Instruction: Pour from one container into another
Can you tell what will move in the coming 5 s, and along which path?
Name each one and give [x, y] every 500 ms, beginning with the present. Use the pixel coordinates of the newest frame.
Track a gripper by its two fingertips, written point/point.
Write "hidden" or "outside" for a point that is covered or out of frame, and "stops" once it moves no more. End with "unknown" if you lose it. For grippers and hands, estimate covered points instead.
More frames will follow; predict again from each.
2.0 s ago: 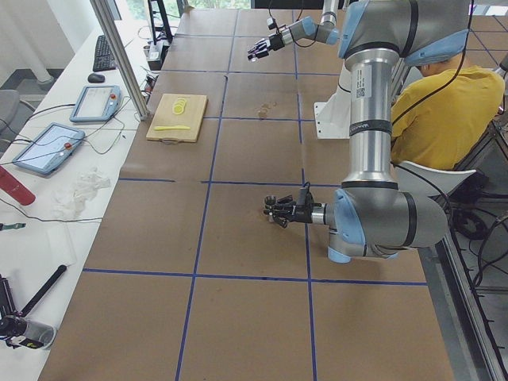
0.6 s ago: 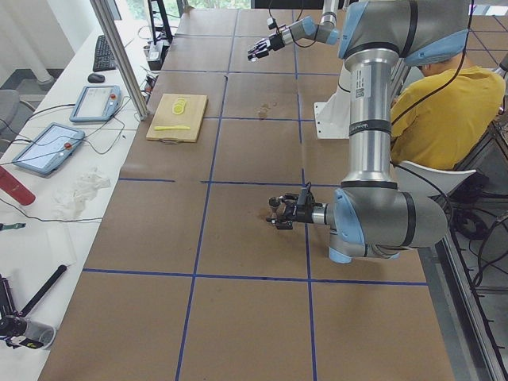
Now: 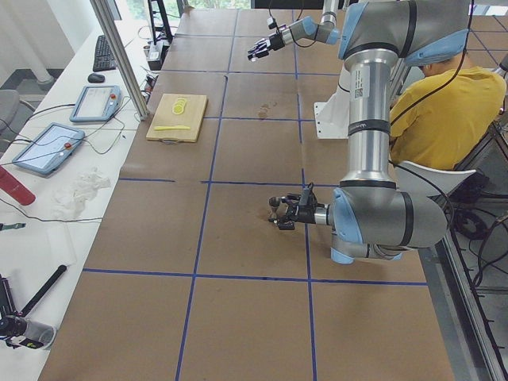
robot's left gripper: [269, 219]/[275, 201] [273, 219]/[280, 201] [285, 218]/[291, 199] [284, 226]/[290, 206] [281, 234]/[287, 213] [277, 240]/[283, 219] [274, 245]/[280, 223] [267, 249]/[274, 226] [255, 258]/[263, 235] [230, 252]/[240, 231] [190, 247]/[205, 229]

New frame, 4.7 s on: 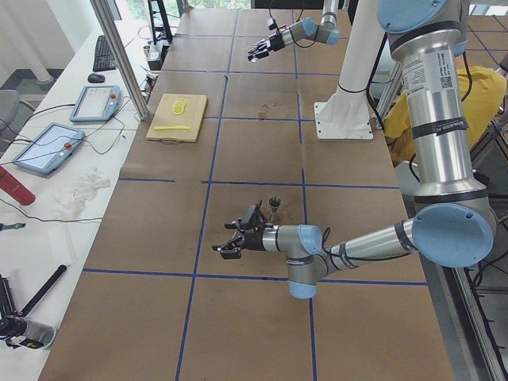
small clear glass cup: [252, 56] [253, 60] [254, 63] [256, 66] [258, 68] [260, 70] stops
robot's left gripper: [213, 247]/[224, 227] [182, 253]/[197, 235] [184, 262]/[199, 240] [196, 260]/[206, 235] [204, 259]/[212, 232] [205, 258]/[213, 231] [207, 257]/[214, 231] [209, 256]/[216, 230] [209, 256]/[216, 230] [209, 256]/[216, 229] [213, 259]/[219, 232]
robot's right gripper: [246, 58]/[246, 54] [246, 59]/[246, 55] [247, 65]/[247, 61] [249, 71]/[249, 67] [251, 70]/[251, 66] [254, 73]/[254, 69] [256, 75]/[256, 71] [258, 76]/[258, 72] [261, 78]/[260, 71] [268, 77]/[266, 70] [279, 70]/[276, 65]

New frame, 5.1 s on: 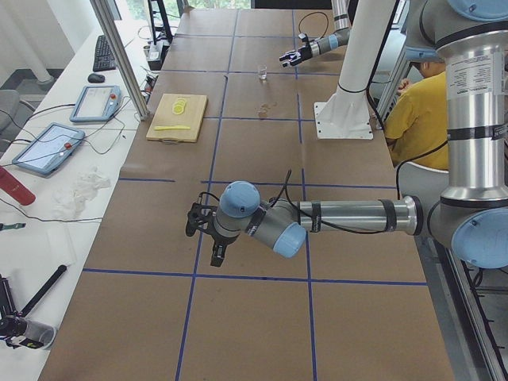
robot's left gripper: [215, 260]/[221, 233] [216, 261]/[222, 234] [217, 263]/[223, 236] [216, 262]/[223, 235] [214, 259]/[221, 232] [216, 255]/[223, 228] [225, 254]/[230, 227] [226, 254]/[233, 227] [228, 260]/[231, 232] [229, 264]/[232, 235] [226, 257]/[232, 229]
robot's right gripper: [280, 67]/[277, 61] [278, 52]/[274, 48] [262, 50]/[260, 44] [232, 47]/[231, 39] [211, 27]/[209, 17] [222, 13]/[217, 6] [230, 9]/[226, 5] [235, 10]/[232, 6] [241, 13]/[237, 8] [242, 13]/[239, 9] [245, 8]/[244, 3]

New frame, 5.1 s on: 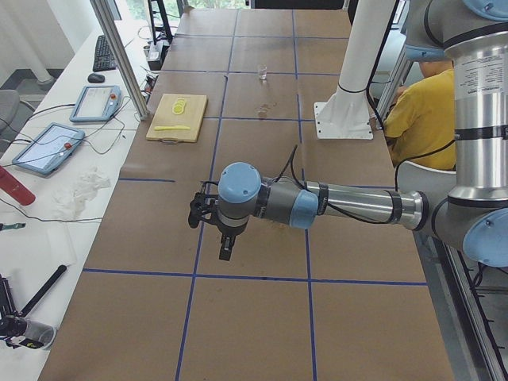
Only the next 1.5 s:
robot's left gripper: [225, 255]/[232, 227] [218, 256]/[225, 228] [210, 262]/[218, 235] [222, 263]/[226, 235]

